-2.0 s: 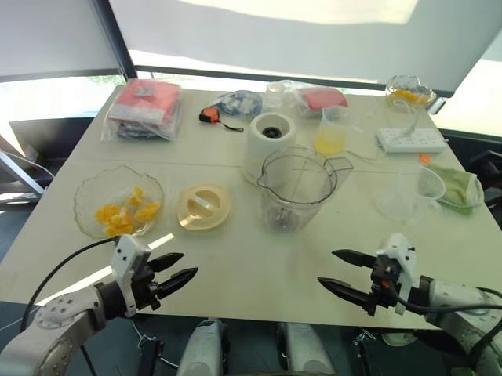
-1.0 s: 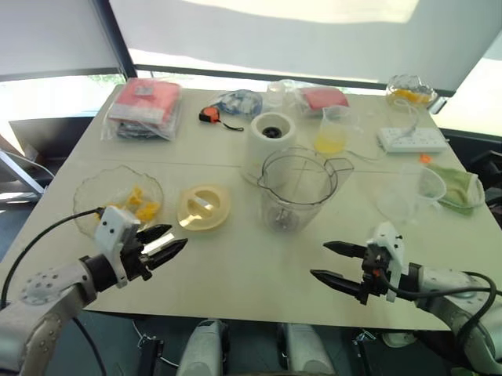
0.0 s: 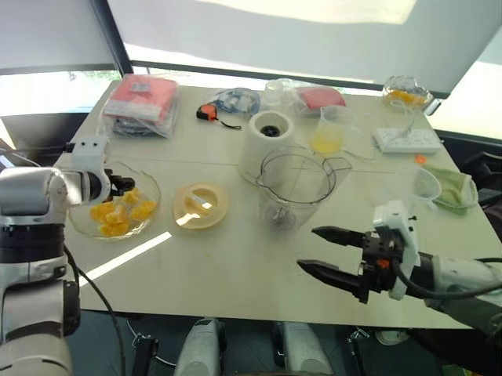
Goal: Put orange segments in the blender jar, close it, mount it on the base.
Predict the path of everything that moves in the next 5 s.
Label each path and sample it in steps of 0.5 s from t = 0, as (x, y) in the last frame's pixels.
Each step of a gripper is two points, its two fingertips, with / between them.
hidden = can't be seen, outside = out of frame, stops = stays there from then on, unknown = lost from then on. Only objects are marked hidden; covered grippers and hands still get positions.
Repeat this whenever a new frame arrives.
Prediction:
orange segment: (135, 197) (135, 197) (135, 197) (135, 197) (130, 195) (135, 172) (203, 78) (287, 150) (290, 210) (286, 222) (286, 222)
clear plastic measuring cup: (409, 193) (409, 193) (409, 193) (409, 193) (409, 193) (411, 195) (419, 200) (409, 194) stops
left gripper: (132, 182)/(135, 185) (133, 179)/(138, 183) (135, 188)/(141, 194) (137, 190)/(143, 197) (132, 190)/(137, 196) (135, 169)/(139, 176) (211, 77)/(214, 86) (289, 148)/(293, 161) (310, 151)/(312, 176) (282, 77)/(296, 106) (213, 139)/(229, 166)
right gripper: (311, 230)/(296, 262) (314, 215)/(296, 245) (317, 204)/(296, 237) (319, 201)/(297, 233) (319, 202)/(298, 235) (324, 205)/(302, 237) (355, 199)/(330, 224) (378, 204)/(346, 219) (377, 201)/(345, 214) (396, 208)/(362, 212) (447, 223)/(417, 219)

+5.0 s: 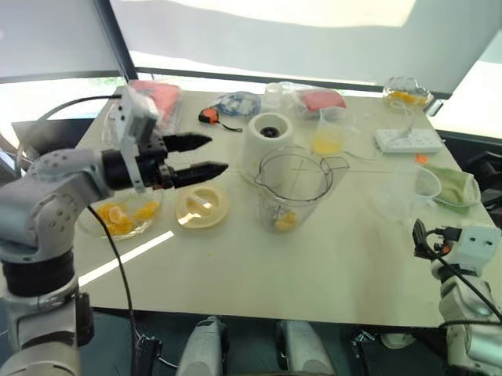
clear plastic measuring cup: (407, 193) (406, 190) (405, 189) (405, 188) (405, 188) (399, 163) (384, 78) (327, 104) (315, 116) (319, 107) (323, 102)
left gripper: (213, 139)/(229, 166) (227, 165)/(243, 194) (228, 170)/(244, 200) (229, 174)/(245, 203) (230, 178)/(246, 208) (226, 174)/(241, 203) (216, 159)/(230, 188) (203, 156)/(218, 183) (203, 154)/(219, 181) (207, 155)/(222, 181) (209, 156)/(224, 183)
right gripper: (447, 223)/(417, 219) (442, 207)/(409, 209) (440, 202)/(413, 204) (438, 196)/(417, 198) (435, 192)/(422, 193) (429, 162)/(423, 161) (431, 63)/(427, 58) (357, 57)/(355, 66) (328, 70)/(327, 76) (331, 60)/(328, 65) (336, 52)/(333, 57)

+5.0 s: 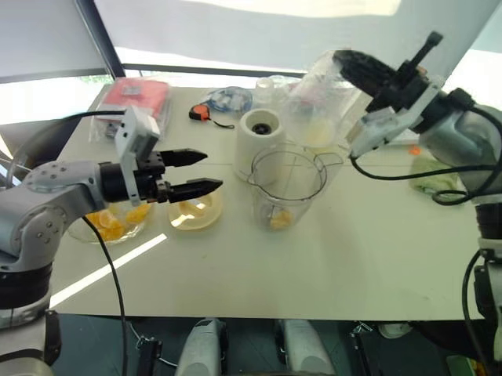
clear plastic measuring cup: (323, 102) (450, 61) (436, 165) (416, 173) (399, 177) (396, 179) (406, 184) (406, 184) (409, 186) (409, 186) (411, 189)
beige blender lid: (195, 208) (201, 206) (192, 208) (192, 208) (192, 208) (192, 208) (201, 205) (201, 205) (201, 205) (201, 205) (209, 190)
clear blender jar: (288, 187) (294, 187) (284, 186) (284, 186) (284, 186) (284, 186) (295, 188) (295, 188) (295, 188) (296, 188) (300, 190)
left gripper: (209, 156)/(224, 183) (217, 149)/(231, 178) (220, 168)/(236, 198) (222, 172)/(239, 201) (219, 167)/(235, 196) (198, 152)/(214, 179) (186, 165)/(190, 193) (202, 184)/(195, 201) (206, 195)/(196, 210) (205, 200)/(201, 206) (211, 185)/(207, 191)
right gripper: (336, 52)/(333, 57) (488, 72)/(482, 74) (458, 174)/(452, 174) (440, 182)/(428, 181) (436, 193)/(407, 190) (434, 206)/(400, 206) (406, 233)/(363, 237) (389, 242)/(360, 251) (398, 223)/(366, 235) (391, 216)/(360, 230) (387, 214)/(356, 227)

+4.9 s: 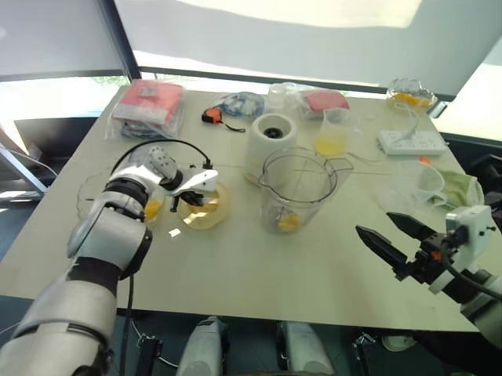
beige blender lid: (203, 205) (239, 136) (283, 113) (299, 146) (299, 165) (293, 175) (289, 176) (285, 178) (285, 175) (288, 172) (288, 158)
clear blender jar: (300, 190) (300, 190) (299, 190) (295, 190) (294, 190) (293, 190) (289, 190) (287, 190) (287, 189) (287, 187) (285, 185)
left gripper: (205, 200)/(202, 205) (238, 131)/(235, 139) (282, 104)/(277, 117) (299, 137)/(293, 148) (299, 155)/(292, 165) (294, 165)/(287, 175) (290, 167)/(282, 177) (286, 169)/(280, 178) (285, 167)/(280, 176) (287, 164)/(283, 174) (286, 150)/(285, 160)
right gripper: (386, 212)/(355, 226) (388, 217)/(358, 227) (382, 207)/(351, 216) (369, 211)/(337, 216) (358, 210)/(325, 214) (352, 199)/(318, 205) (344, 180)/(315, 194) (339, 168)/(315, 187) (339, 166)/(313, 185) (340, 169)/(313, 186) (337, 169)/(309, 186)

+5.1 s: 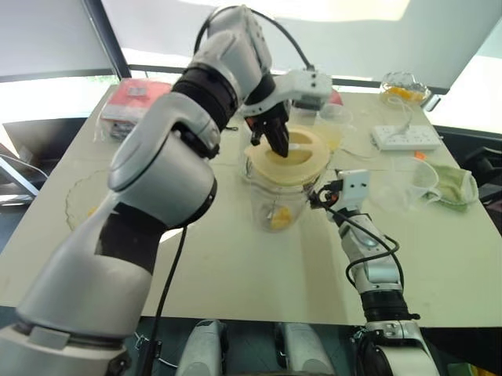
orange segment: (281, 218) (278, 221) (276, 222) (275, 222) (275, 222) (273, 221) (274, 223) (280, 222) (302, 215) (329, 117) (256, 121)
beige blender lid: (288, 155) (299, 153) (275, 170) (272, 175) (275, 175) (272, 174) (274, 174) (284, 171) (325, 157) (378, 11) (263, 25)
clear blender jar: (284, 185) (282, 186) (278, 188) (277, 190) (278, 190) (276, 190) (277, 192) (286, 191) (317, 183) (353, 67) (262, 80)
left gripper: (286, 147)/(285, 157) (298, 145)/(297, 155) (273, 161)/(272, 171) (270, 167)/(270, 178) (274, 167)/(273, 178) (270, 164)/(272, 178) (269, 161)/(276, 182) (266, 151)/(277, 177) (244, 113)/(260, 139) (218, 166)/(236, 189) (196, 156)/(220, 175)
right gripper: (336, 169)/(308, 186) (333, 171)/(303, 185) (329, 168)/(303, 186) (327, 167)/(303, 184) (322, 166)/(307, 178) (316, 169)/(308, 175) (316, 171)/(310, 176) (324, 174)/(318, 177) (358, 175)/(352, 179) (405, 60)/(398, 63) (310, 56)/(304, 60)

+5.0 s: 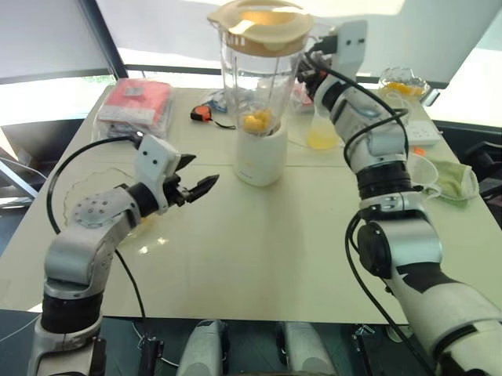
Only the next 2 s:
beige blender lid: (263, 25) (271, 28) (272, 39) (261, 45) (256, 46)
clear blender jar: (262, 80) (269, 81) (270, 88) (260, 92) (256, 93)
right gripper: (310, 56)/(304, 60) (315, 56)/(310, 60) (313, 63)/(307, 67) (302, 69)/(296, 73) (298, 68)/(292, 72)

